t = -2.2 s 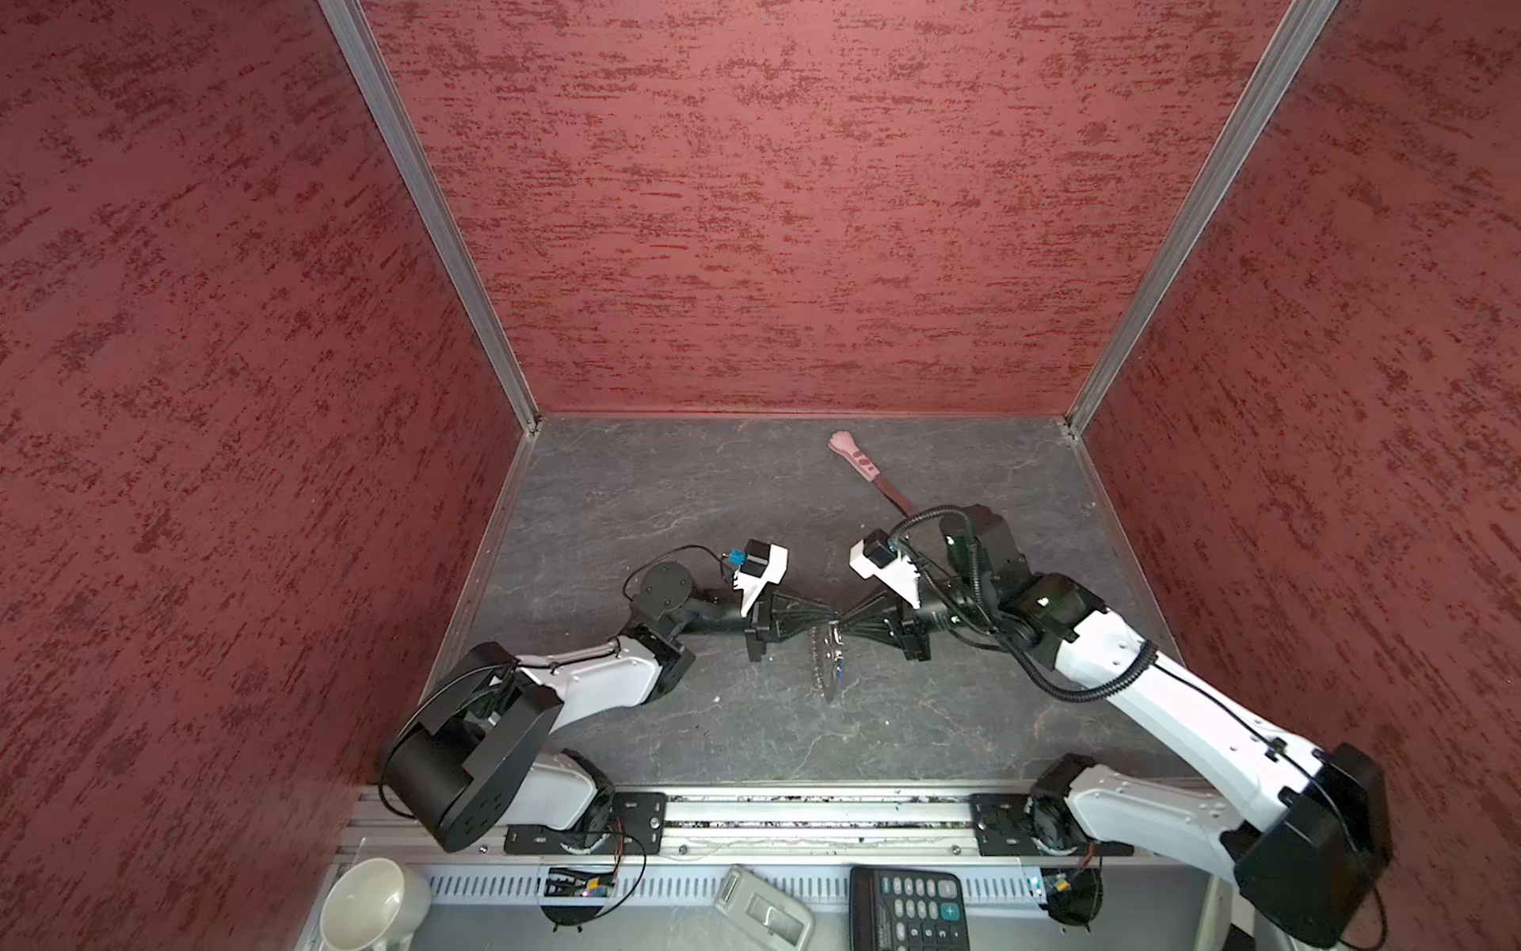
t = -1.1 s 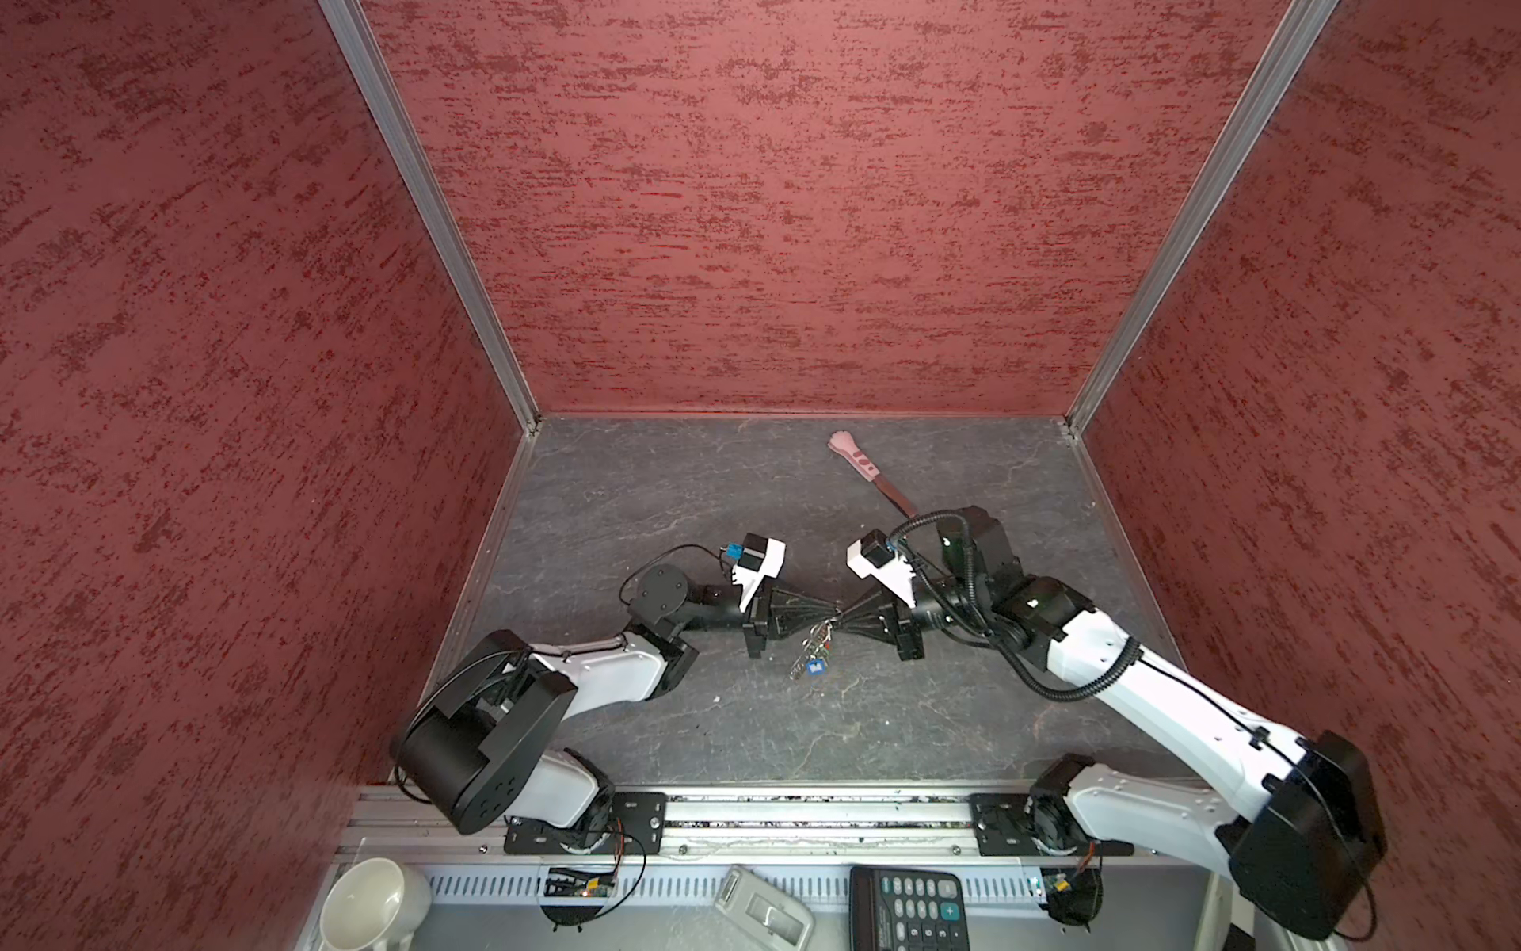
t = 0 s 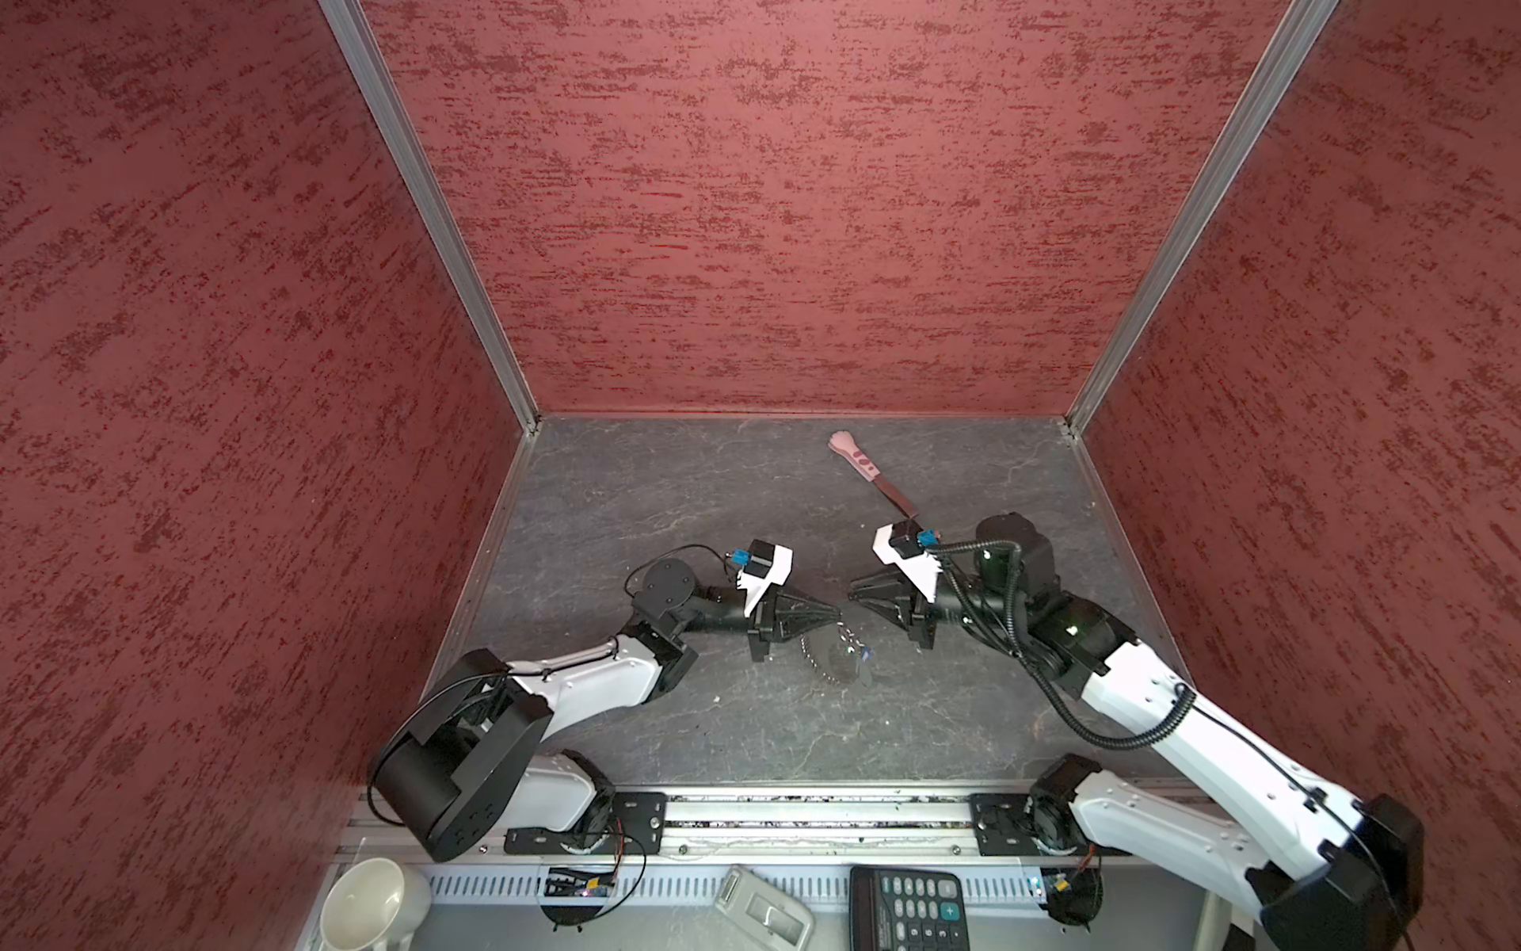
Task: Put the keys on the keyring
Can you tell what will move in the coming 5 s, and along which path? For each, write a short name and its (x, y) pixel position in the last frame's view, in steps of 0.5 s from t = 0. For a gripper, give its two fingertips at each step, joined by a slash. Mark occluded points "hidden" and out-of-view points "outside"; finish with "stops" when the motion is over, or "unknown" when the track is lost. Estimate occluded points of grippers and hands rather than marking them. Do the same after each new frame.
robot's right gripper: (849, 595)/(852, 586) (846, 618)/(848, 608) (841, 619)/(841, 616) (841, 607)/(841, 607) (846, 603)/(846, 603) (844, 608)/(844, 608) (842, 607)/(842, 607) (853, 609)/(856, 600) (844, 608)/(846, 599) stops

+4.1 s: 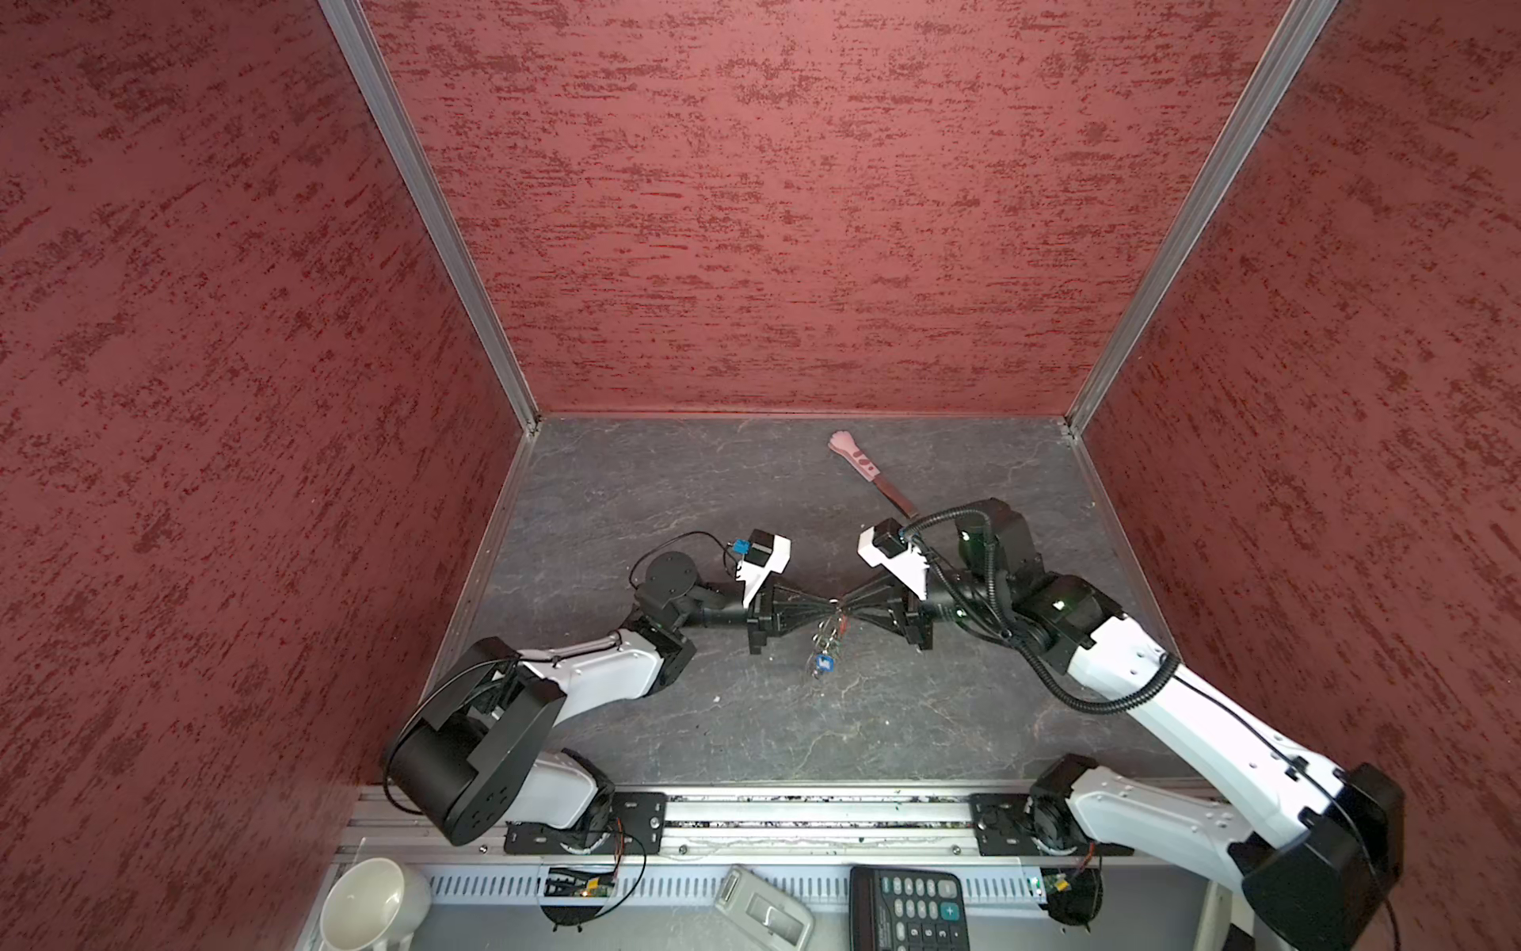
large metal keyring with tagged keys: (825, 644) (825, 644) (826, 643) (827, 642) (824, 651) (830, 653) (830, 651) (828, 645) (827, 637) (822, 612) (819, 593)
robot's left gripper: (834, 607)/(834, 607) (835, 606)/(835, 607) (831, 604)/(832, 615) (827, 607)/(827, 621) (829, 612)/(829, 617) (831, 611)/(831, 611) (834, 604)/(834, 605) (835, 601)/(835, 601) (835, 598)/(835, 598) (823, 554)/(823, 555) (823, 554)/(823, 554)

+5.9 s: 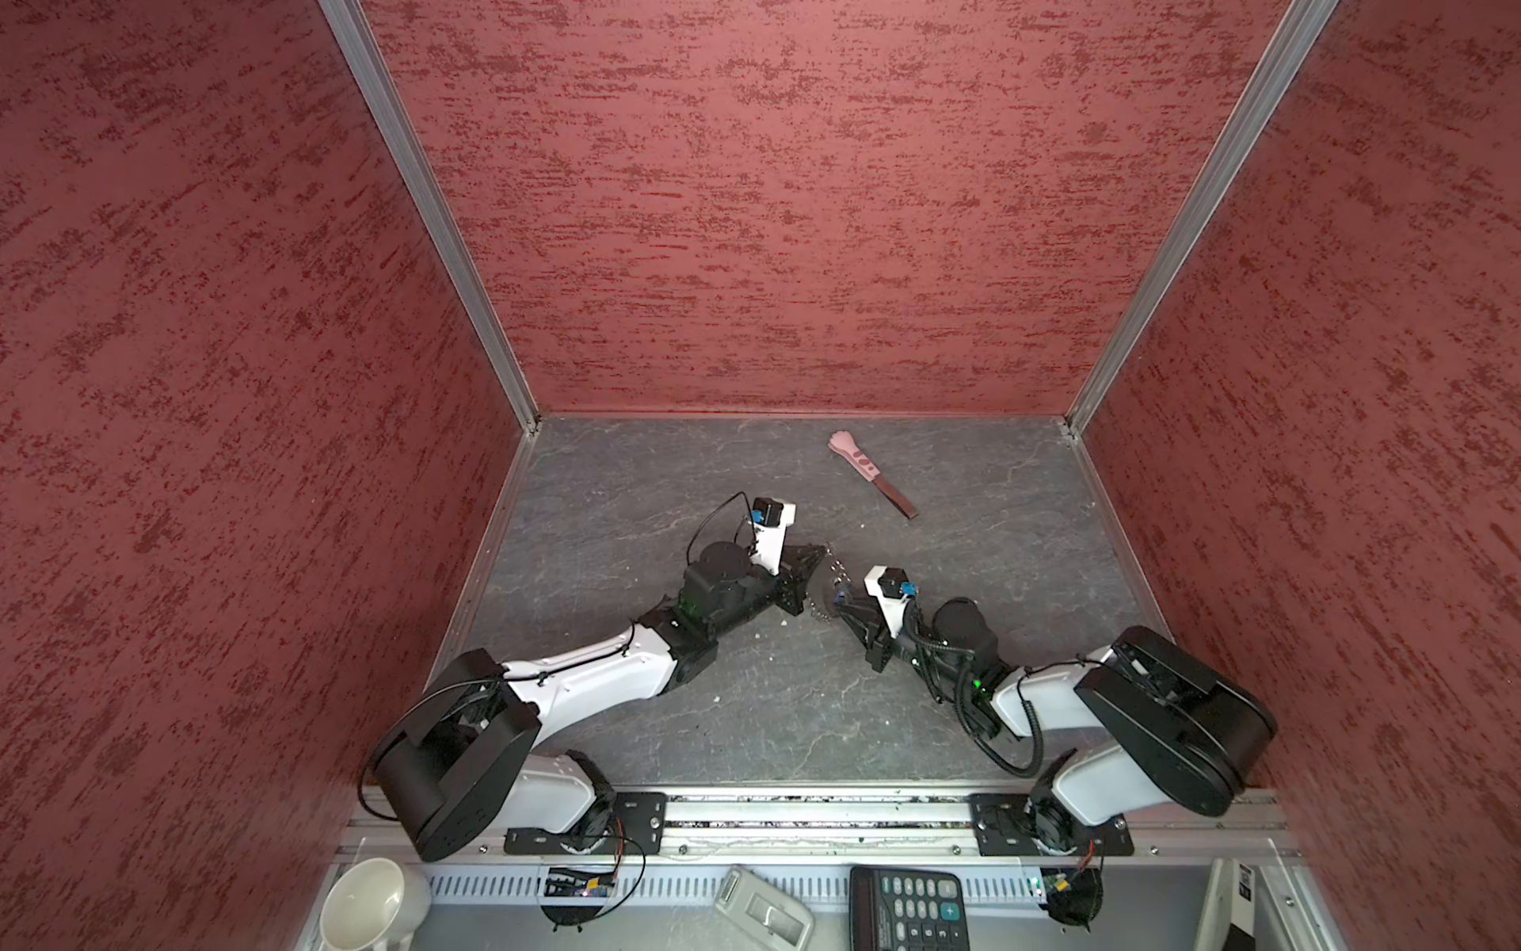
large metal keyring with tagged keys: (825, 587) (815, 586) (826, 576) (845, 591) (862, 608) (852, 582) (791, 544) (775, 550) (832, 566) (874, 605) (888, 632)
robot's left gripper: (823, 549)/(823, 549) (816, 546)/(817, 546) (715, 515)/(746, 517) (642, 545)/(687, 538) (636, 556)/(687, 547) (632, 556)/(684, 547) (626, 559)/(677, 549) (622, 558)/(674, 547) (620, 558)/(672, 546) stops
robot's right gripper: (837, 602)/(840, 598) (838, 598)/(838, 598) (839, 563)/(840, 563) (865, 598)/(866, 598) (849, 627)/(849, 627) (860, 568)/(860, 568) (775, 504)/(775, 503) (774, 535)/(774, 535) (844, 531)/(844, 530) (865, 595)/(866, 594) (849, 649)/(863, 626)

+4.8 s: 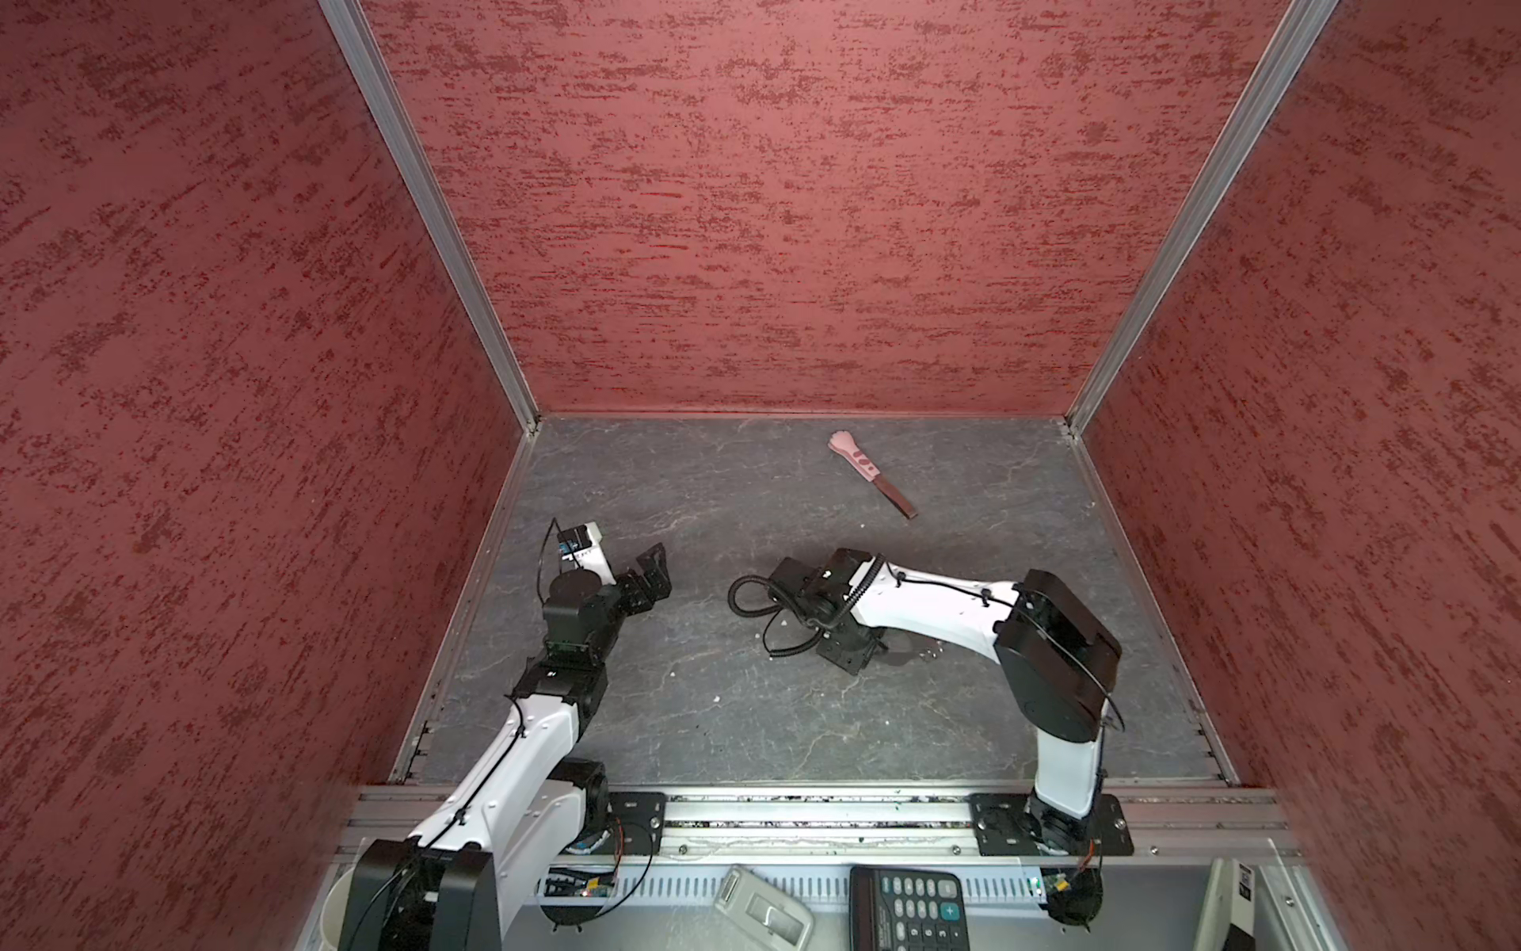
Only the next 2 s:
robot's left gripper: (610, 563)/(660, 547) (610, 557)/(660, 541) (590, 528)/(649, 517) stops
robot's right gripper: (860, 651)/(868, 636) (855, 592)/(882, 567) (952, 534)/(1007, 530) (978, 534)/(1036, 537) (999, 529)/(1057, 540)

